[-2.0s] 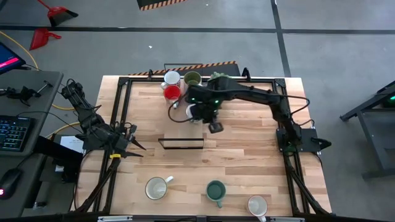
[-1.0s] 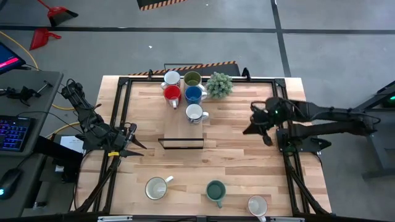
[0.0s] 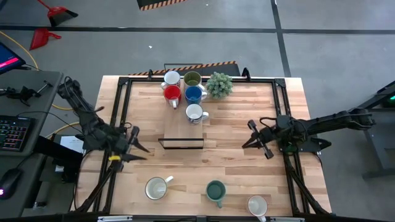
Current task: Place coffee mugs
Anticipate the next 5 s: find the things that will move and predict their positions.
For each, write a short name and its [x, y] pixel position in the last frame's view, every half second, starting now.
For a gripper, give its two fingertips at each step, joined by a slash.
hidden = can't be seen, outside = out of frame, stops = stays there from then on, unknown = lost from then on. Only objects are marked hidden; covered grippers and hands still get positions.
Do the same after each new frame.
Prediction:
pale yellow mug with white interior: [157, 187] [157, 187] [157, 187] [157, 187] [157, 187] [156, 186] [155, 184] [151, 184] hidden [144, 130] [154, 120]
robot's left gripper: [150, 153]/[148, 159] [158, 161]/[157, 167] [156, 172]/[157, 177] [154, 175]/[155, 181] [155, 176]/[156, 181] [159, 172]/[159, 177] [159, 174]/[159, 174] [144, 166]/[144, 166] [136, 140]/[137, 140] [140, 121]/[140, 121] [151, 114]/[151, 114]

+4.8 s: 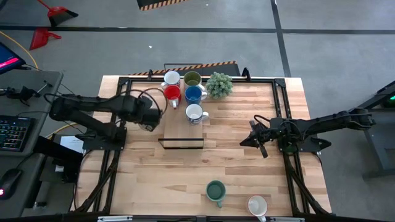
pale yellow mug with white interior: [147, 121] [164, 119] [170, 115] [172, 118] [173, 121] stops
robot's left gripper: [142, 114]/[142, 115] [156, 115]/[157, 115] [164, 110]/[164, 110] [164, 113]/[164, 113] [166, 115]/[167, 115] [167, 115]/[168, 116] [166, 114]/[169, 116] [162, 108]/[165, 111] [149, 112]/[151, 115] [135, 129]/[137, 133] [146, 153]/[146, 156]

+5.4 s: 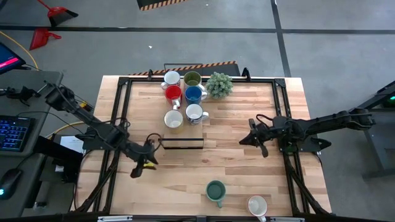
teal green mug: [216, 192] [216, 192] [216, 192] [216, 192] [216, 192] [216, 192] [217, 191] [219, 187] [224, 172] [222, 159] [219, 146]
robot's right gripper: [239, 143]/[239, 143] [241, 145]/[241, 145] [236, 163]/[235, 161] [224, 169]/[223, 164] [224, 182]/[222, 178] [217, 184]/[216, 180] [216, 184]/[214, 180] [213, 180]/[212, 179] [216, 167]/[216, 167] [217, 135]/[217, 135] [214, 120]/[214, 120]

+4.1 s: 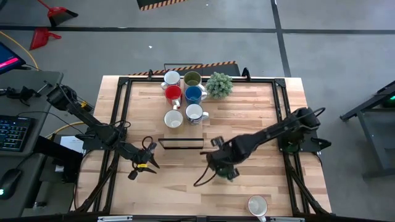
teal green mug: [225, 169] [221, 156] [218, 144] [215, 131] [210, 131] [208, 132] [206, 132] [203, 132] [200, 132] stops
robot's right gripper: [218, 161]/[217, 161] [218, 129]/[218, 129] [213, 120]/[213, 120] [208, 125]/[208, 125] [202, 126]/[202, 126] [198, 127]/[198, 127] [195, 129]/[195, 129] [194, 128]/[194, 128] [193, 129]/[193, 128] stops

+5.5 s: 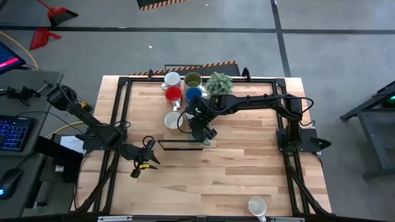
robot's right gripper: [192, 131]/[191, 130] [191, 131]/[191, 130] [191, 131]/[190, 130] [190, 131]/[190, 131] [190, 131]/[190, 130] [190, 131]/[189, 130] [190, 130]/[190, 130] [192, 133]/[188, 128] [189, 129]/[186, 124] [189, 131]/[186, 125] [184, 133]/[180, 128]

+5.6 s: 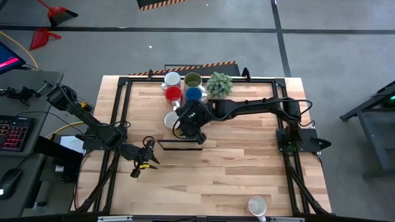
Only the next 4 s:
robot's left gripper: [159, 165]/[157, 169] [159, 165]/[157, 169] [160, 165]/[158, 169] [164, 162]/[162, 167] [161, 164]/[159, 168] [147, 164]/[145, 168] [144, 161]/[141, 165] [147, 156]/[145, 160] [149, 153]/[147, 157]
robot's right gripper: [179, 135]/[176, 131] [177, 133]/[174, 129] [177, 131]/[174, 126] [177, 130]/[174, 126] [177, 128]/[174, 124] [192, 123]/[189, 119] [224, 137]/[220, 133] [249, 146]/[246, 141] [263, 161]/[259, 157]

